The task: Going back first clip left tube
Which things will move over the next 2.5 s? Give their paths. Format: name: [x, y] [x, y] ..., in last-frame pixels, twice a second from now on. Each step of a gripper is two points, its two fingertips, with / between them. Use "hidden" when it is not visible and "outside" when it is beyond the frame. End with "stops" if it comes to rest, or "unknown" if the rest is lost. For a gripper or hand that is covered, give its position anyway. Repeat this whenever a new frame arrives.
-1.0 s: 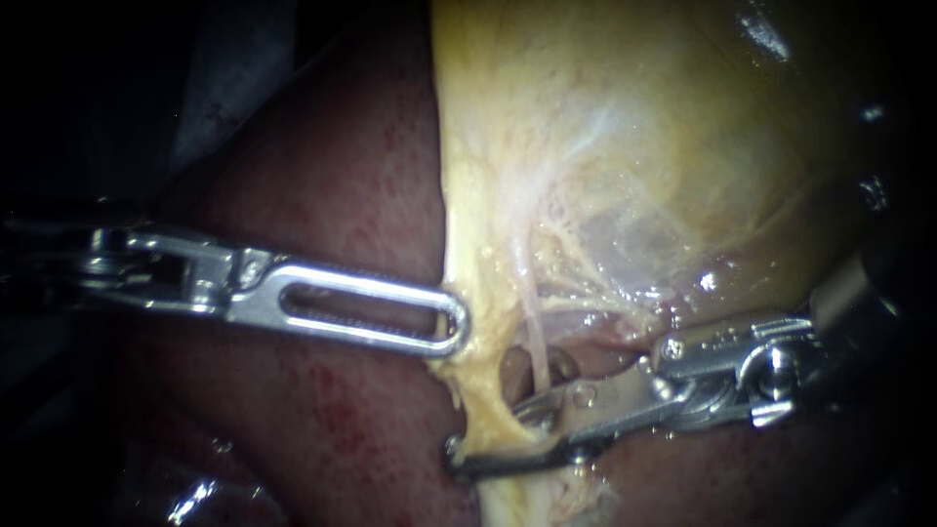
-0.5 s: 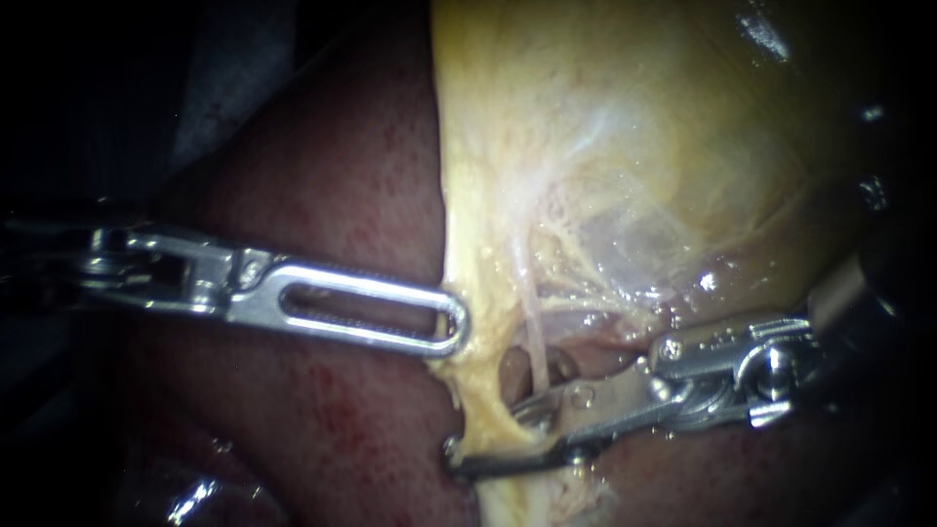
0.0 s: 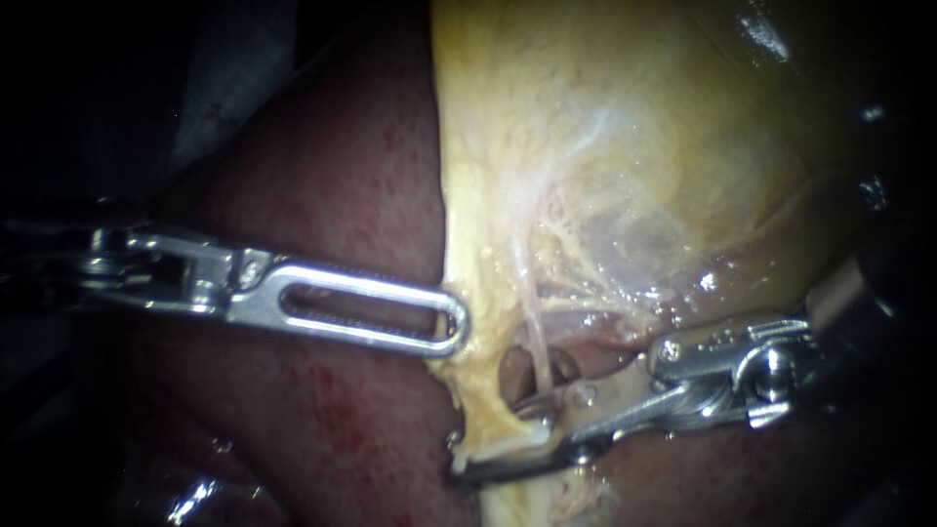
left gripper: [467, 326]/[460, 321] [467, 326]/[460, 321] [466, 326]/[459, 321] [464, 319]/[457, 315] [471, 319]/[464, 315] [499, 318]/[492, 313]
right gripper: [452, 480]/[454, 439] [467, 489]/[468, 416] [490, 471]/[485, 386] [564, 433]/[547, 342] [653, 364]/[627, 274] [662, 353]/[639, 263]

